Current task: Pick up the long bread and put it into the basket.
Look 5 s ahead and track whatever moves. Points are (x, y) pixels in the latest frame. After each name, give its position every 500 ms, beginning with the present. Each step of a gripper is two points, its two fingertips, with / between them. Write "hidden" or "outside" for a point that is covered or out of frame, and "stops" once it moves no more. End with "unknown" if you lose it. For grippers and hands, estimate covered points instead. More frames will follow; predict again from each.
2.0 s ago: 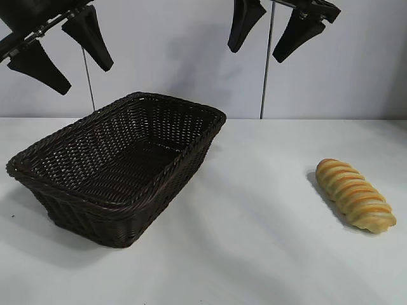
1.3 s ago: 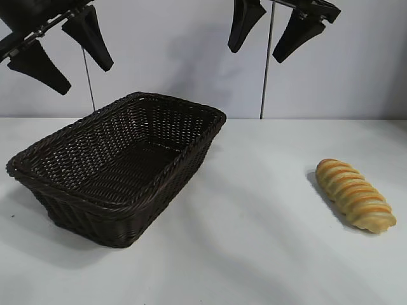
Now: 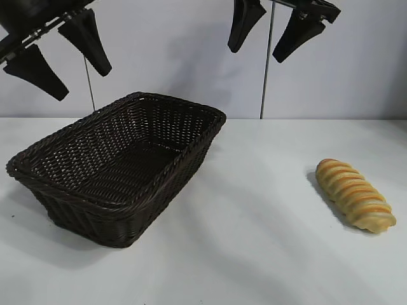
dark wicker basket: (118, 167) (118, 167) (118, 167) (118, 167) (118, 167) (121, 167) (133, 164) (144, 161) (156, 156) (154, 159) (154, 167)
left gripper: (64, 98)/(107, 73) (27, 120)/(80, 90) (13, 150)/(66, 103) (29, 188)/(76, 133) (40, 211)/(83, 160) (48, 218)/(83, 176) (57, 206)/(74, 183) (61, 192)/(69, 181) (59, 173)/(70, 167) (65, 158)/(76, 153) (71, 160)/(82, 155)

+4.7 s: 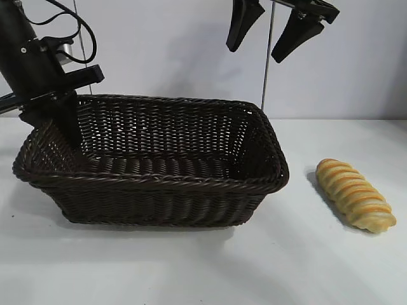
dark wicker basket: (152, 161) (156, 170) (158, 176) stops
left gripper: (67, 153)/(78, 148) (73, 163)/(84, 158) (70, 167)/(88, 161) (57, 160)/(91, 151) (44, 129)/(88, 116) (45, 82)/(90, 63) (62, 83)/(106, 56) (63, 93)/(106, 65) stops
right gripper: (231, 50)/(276, 60) (230, 50)/(275, 60) (230, 49)/(275, 60) (229, 49)/(274, 60) (229, 49)/(274, 60) (229, 49)/(274, 60) (229, 49)/(274, 60) (234, 51)/(279, 61) (258, 56)/(304, 60) (298, 59)/(345, 57) (316, 88)/(364, 83)

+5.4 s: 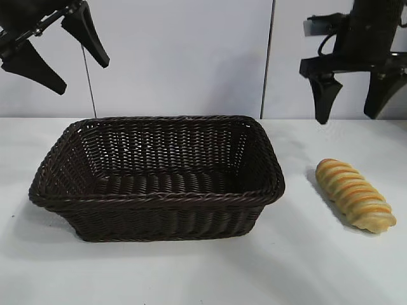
long ridged bread: (355, 196) (355, 196) (355, 196) (355, 196) (355, 196) (357, 177) (333, 152) (292, 133) (250, 118) (205, 126) (190, 150)
right gripper: (322, 123)/(370, 118) (332, 178)/(381, 170) (332, 190)/(380, 182) (328, 198)/(376, 191) (339, 203)/(370, 193) (345, 182)/(369, 172) (320, 158)/(345, 147) (280, 139)/(305, 128) (239, 124)/(264, 114) (194, 134)/(220, 122) (180, 151)/(208, 140)

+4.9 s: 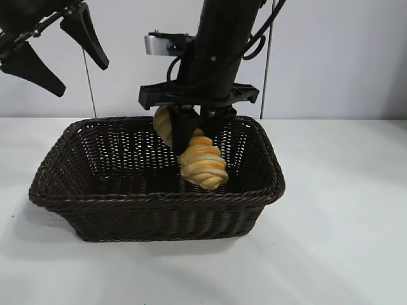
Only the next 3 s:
long ridged bread: (190, 148) (187, 160) (184, 172) (182, 179) stops
right gripper: (180, 153)/(206, 142) (183, 139)/(217, 131) (186, 124)/(227, 120) (209, 92)/(253, 93) (230, 69)/(274, 73) stops

